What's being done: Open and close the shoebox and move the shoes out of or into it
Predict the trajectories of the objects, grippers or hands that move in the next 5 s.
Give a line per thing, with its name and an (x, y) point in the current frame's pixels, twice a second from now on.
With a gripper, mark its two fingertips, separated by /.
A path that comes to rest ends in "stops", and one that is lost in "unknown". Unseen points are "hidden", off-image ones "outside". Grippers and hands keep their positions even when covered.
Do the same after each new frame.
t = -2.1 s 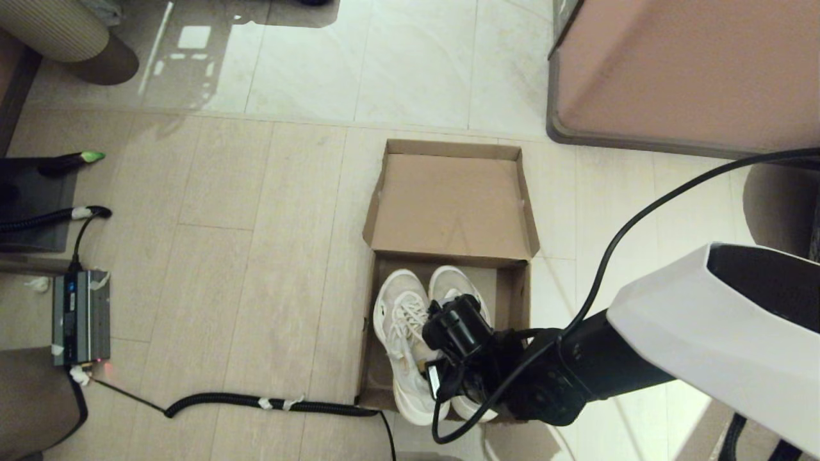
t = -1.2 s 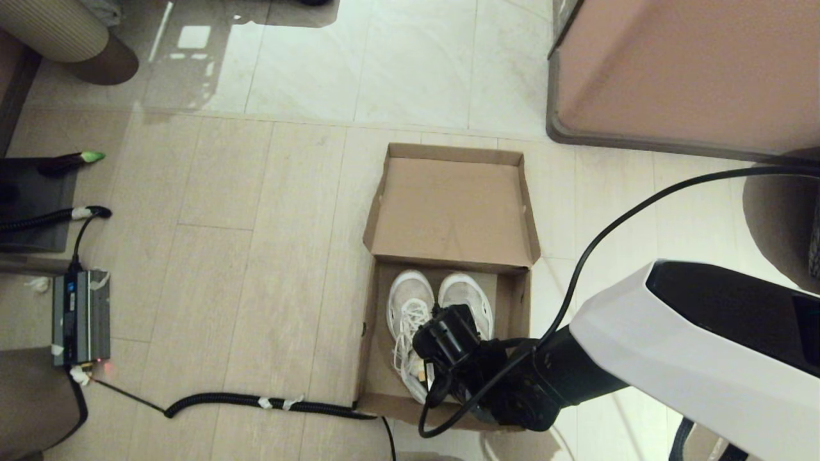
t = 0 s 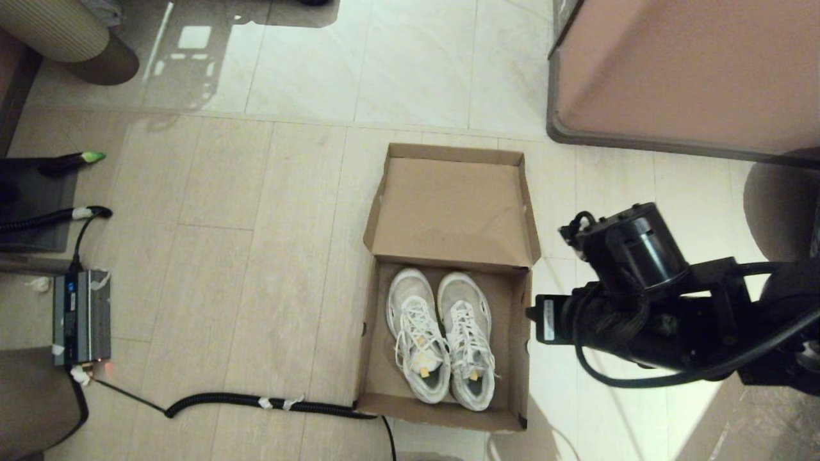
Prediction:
brown cardboard shoebox: (447, 287) (447, 287) (447, 287) (447, 287) (447, 287) (446, 281) (446, 271) (449, 264) (453, 257) (457, 252) (462, 251)
robot's left gripper: outside (115, 345)/(117, 344) (247, 290)/(249, 289) (306, 246)/(307, 246) (348, 238)/(349, 238) (367, 232)/(368, 231) (373, 233)/(374, 232) (375, 233)/(376, 232) (380, 232)/(381, 231) (380, 226)/(380, 226) (382, 220)/(383, 219)
robot's right gripper: (528, 310)/(554, 311) (629, 278)/(631, 278) (597, 275)/(599, 276) (554, 248)/(555, 248) (536, 247)/(537, 248) (524, 223)/(524, 224) (522, 216)/(522, 217) (522, 217)/(522, 218) (523, 207)/(523, 208) (534, 188)/(533, 189) (539, 178)/(539, 180)

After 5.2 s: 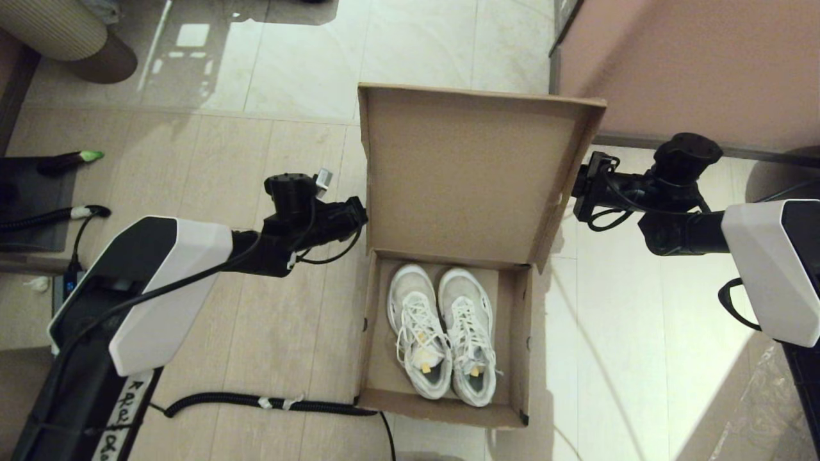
brown cardboard shoebox: (464, 251) (470, 256) (473, 269) (469, 298) (463, 327) (449, 337) stops
robot's left gripper: (383, 216)/(383, 215) (380, 204)/(381, 203) (368, 193)/(368, 193) (330, 164)/(331, 163) (382, 166)/(383, 165) (398, 277)/(400, 277) (261, 317)/(262, 317) (165, 443)/(167, 444) outside outside outside
robot's right gripper: (542, 176)/(541, 178) (553, 165)/(553, 167) (567, 162)/(567, 165) (578, 187)/(578, 190) (619, 269)/(618, 273) (687, 323)/(685, 327) outside (791, 452)/(787, 452) (728, 455)/(729, 456) outside outside

